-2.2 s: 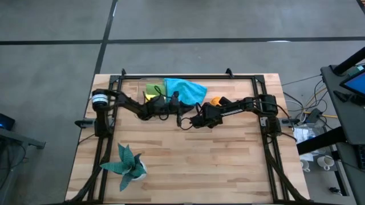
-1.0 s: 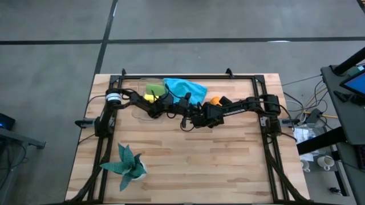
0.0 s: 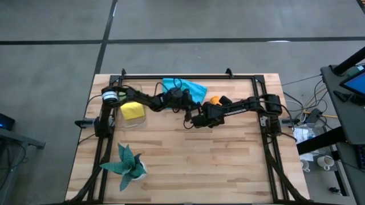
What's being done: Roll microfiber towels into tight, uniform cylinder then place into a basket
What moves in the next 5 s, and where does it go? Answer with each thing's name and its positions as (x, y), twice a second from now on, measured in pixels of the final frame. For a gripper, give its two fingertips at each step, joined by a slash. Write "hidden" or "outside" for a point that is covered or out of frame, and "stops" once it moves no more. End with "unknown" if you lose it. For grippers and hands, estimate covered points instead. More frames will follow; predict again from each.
orange microfiber towel: (212, 108) (211, 108) (210, 108) (209, 109) (209, 109) (209, 109) (208, 110) (207, 110) (206, 111) stops
robot's left gripper: (200, 107)/(200, 107) (206, 110)/(206, 110) (207, 111)/(207, 111) (205, 110)/(205, 110) (206, 108)/(206, 108) (209, 109)/(209, 109) (209, 108)/(209, 108) (209, 109)/(209, 109) (210, 108)/(210, 108) (209, 103)/(209, 103) (209, 102)/(209, 102)
robot's right gripper: (219, 108)/(219, 108) (218, 108)/(218, 108) (215, 111)/(215, 110) (214, 112)/(214, 111) (215, 113)/(216, 113) (216, 113)/(216, 112) (216, 113)/(216, 113) (215, 115)/(215, 115) (208, 117)/(208, 117) (210, 117)/(210, 117) (206, 116)/(206, 116)

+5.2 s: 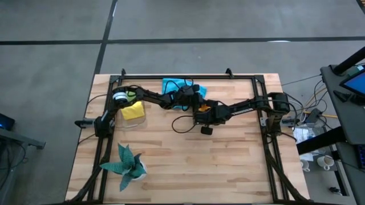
orange microfiber towel: (204, 112) (204, 112) (203, 112) (202, 112) (202, 112) (201, 113) (201, 113) (202, 113) (205, 114) (208, 115) (213, 113)
robot's left gripper: (209, 103)/(209, 103) (211, 101)/(211, 101) (208, 107)/(208, 107) (202, 111)/(202, 111) (198, 110)/(198, 110) (199, 109)/(199, 109) (199, 109)/(199, 109) (199, 109)/(199, 109) (200, 113)/(200, 113) stops
robot's right gripper: (206, 116)/(206, 116) (206, 116)/(206, 116) (205, 116)/(205, 116) (207, 116)/(207, 116) (204, 117)/(205, 112) (201, 122)/(203, 116) (196, 125)/(197, 121) (200, 121)/(201, 121) (208, 120)/(208, 120) (213, 121)/(213, 120) (216, 122)/(216, 121)

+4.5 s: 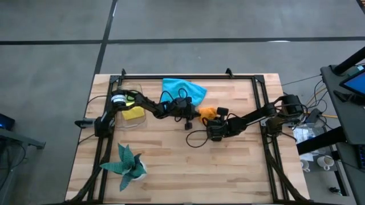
orange microfiber towel: (208, 115) (213, 113) (216, 111) (217, 111) (216, 113) (216, 113) (215, 113) (215, 112) (214, 111) (214, 114) (212, 118)
robot's left gripper: (201, 115)/(201, 115) (202, 114)/(202, 114) (202, 114)/(202, 114) (202, 113)/(202, 113) (202, 112)/(202, 112) (198, 122)/(198, 122) (198, 125)/(198, 125) (197, 125)/(197, 125) (196, 125)/(196, 125) (194, 122)/(194, 122) (195, 116)/(195, 116)
robot's right gripper: (213, 121)/(213, 120) (216, 122)/(216, 121) (218, 124)/(218, 124) (212, 130)/(213, 127) (220, 117)/(223, 111) (233, 103)/(238, 102) (230, 104)/(235, 104) (227, 103)/(232, 104) (221, 100)/(225, 101) (221, 100)/(221, 100) (219, 106)/(219, 106)

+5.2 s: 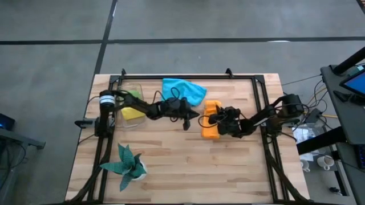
robot's left gripper: (199, 115)/(199, 115) (209, 123)/(209, 123) stops
robot's right gripper: (217, 106)/(217, 106) (222, 102)/(222, 102) (222, 103)/(223, 103) (219, 101)/(225, 100) (215, 101)/(219, 96) (214, 107)/(215, 104) stops

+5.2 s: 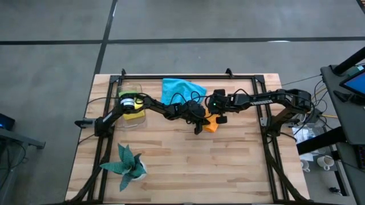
robot's left gripper: (210, 124)/(210, 124) (210, 124)/(210, 124) (210, 124)/(210, 124) (210, 124)/(210, 124) (210, 124)/(210, 124) (210, 124)/(210, 124) (210, 124)/(210, 124) (210, 124)/(210, 124) (209, 117)/(209, 117) (211, 101)/(211, 101) (208, 101)/(208, 101)
robot's right gripper: (214, 108)/(214, 106) (214, 109)/(213, 107) (213, 108)/(213, 107) (209, 106)/(209, 106) (210, 105)/(210, 105) (211, 105)/(212, 101) (217, 101)/(218, 100) (223, 106)/(223, 106) (220, 107)/(220, 107) stops

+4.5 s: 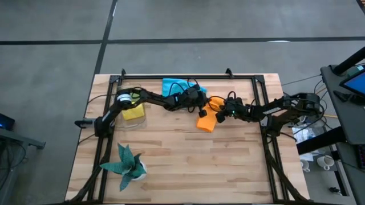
robot's right gripper: (220, 107)/(220, 107) (219, 107)/(219, 107) (218, 106)/(218, 106) (215, 96)/(215, 96) (210, 97)/(210, 97) (214, 94)/(214, 94) (216, 100)/(216, 100) (223, 102)/(223, 102) (221, 99)/(221, 99) (219, 100)/(219, 100) (224, 95)/(224, 95)

